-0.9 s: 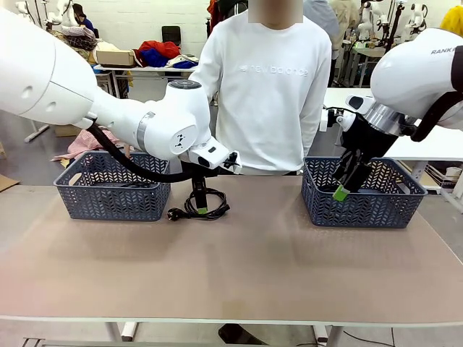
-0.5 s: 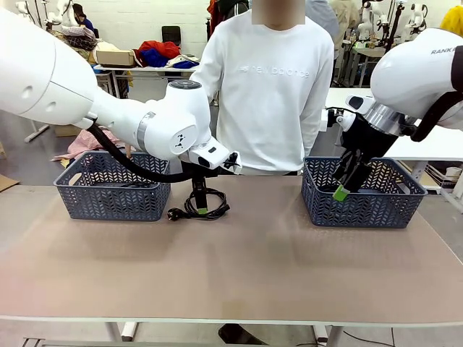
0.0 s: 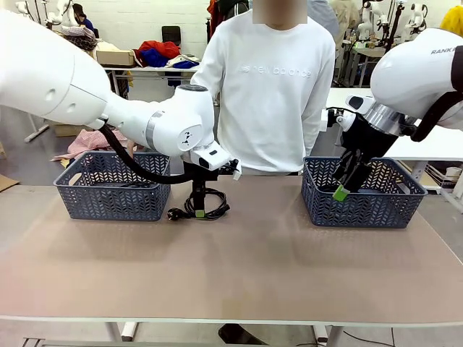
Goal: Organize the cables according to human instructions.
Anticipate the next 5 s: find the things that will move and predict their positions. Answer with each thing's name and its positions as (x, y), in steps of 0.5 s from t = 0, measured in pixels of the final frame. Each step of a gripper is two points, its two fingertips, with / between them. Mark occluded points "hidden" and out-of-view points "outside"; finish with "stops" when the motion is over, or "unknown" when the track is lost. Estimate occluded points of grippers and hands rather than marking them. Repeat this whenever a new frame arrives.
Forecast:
coiled black power cable: (201, 206) (201, 206) (201, 206) (201, 206) (201, 206) (201, 206) (201, 207) (200, 208) (203, 202) (207, 180) (195, 157)
robot's left gripper: (200, 215)/(201, 196) (204, 218)/(207, 200) (200, 223)/(205, 206) (200, 225)/(204, 209) (200, 225)/(205, 209) (200, 225)/(203, 212) (201, 222)/(202, 218) (201, 221)/(202, 218) (203, 215)/(204, 212) (208, 193)/(209, 190) (204, 163)/(205, 160)

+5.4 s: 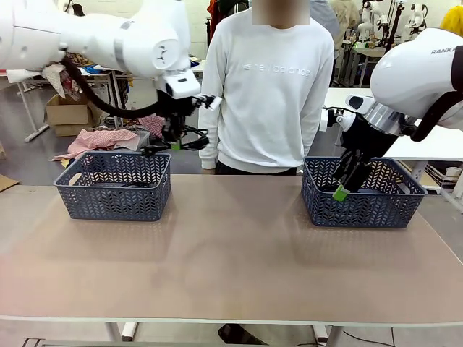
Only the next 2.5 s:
coiled black power cable: (177, 140) (138, 152) (133, 163) (133, 178) (132, 191) (132, 191)
robot's left gripper: (177, 150)/(179, 147) (138, 158)/(140, 155) (129, 170)/(131, 167) (130, 177)/(134, 171) (126, 175)/(135, 161) (124, 173)/(135, 156)

